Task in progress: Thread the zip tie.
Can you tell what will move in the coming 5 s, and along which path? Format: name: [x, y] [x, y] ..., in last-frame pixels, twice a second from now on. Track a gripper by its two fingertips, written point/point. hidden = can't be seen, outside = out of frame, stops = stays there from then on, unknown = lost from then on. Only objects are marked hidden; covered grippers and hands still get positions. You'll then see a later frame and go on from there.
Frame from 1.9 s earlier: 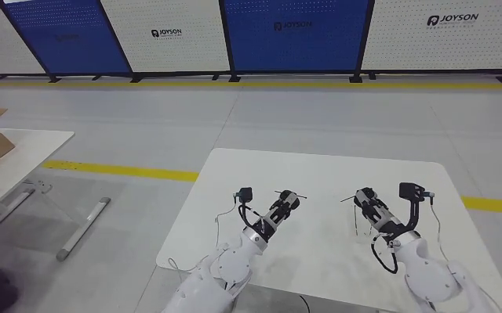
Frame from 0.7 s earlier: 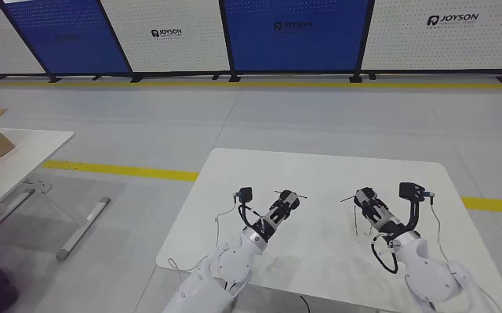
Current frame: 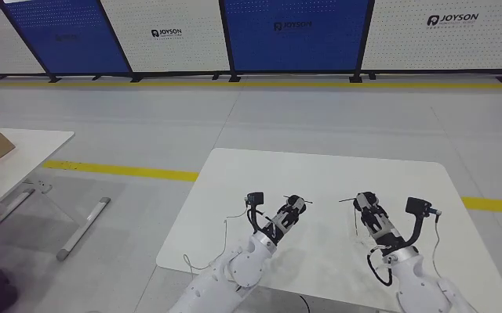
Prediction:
black zip tie: [355, 199] [346, 200] [343, 199] [337, 203] [335, 204] stops
robot's right gripper: [357, 193]/[357, 193] [346, 195]/[347, 195] [343, 194]/[343, 194] [335, 198]/[336, 198] stops

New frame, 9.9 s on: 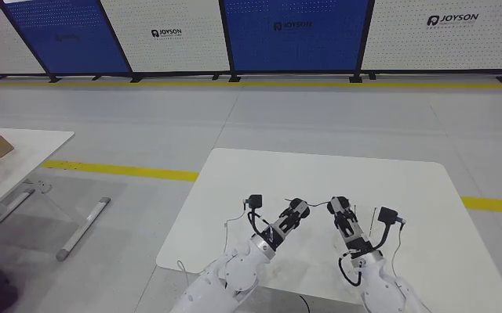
black zip tie: [330, 202] [330, 206] [327, 209] [324, 209] [323, 209] [322, 209] [321, 209] [324, 210] [325, 213] stops
robot's right gripper: [331, 197]/[331, 197] [325, 199]/[330, 200] [322, 202]/[328, 203] [320, 204]/[322, 204] [320, 204]/[321, 204] [317, 203]/[317, 203] [316, 204]/[316, 204] [317, 204]/[317, 204] [321, 207]/[321, 207] stops

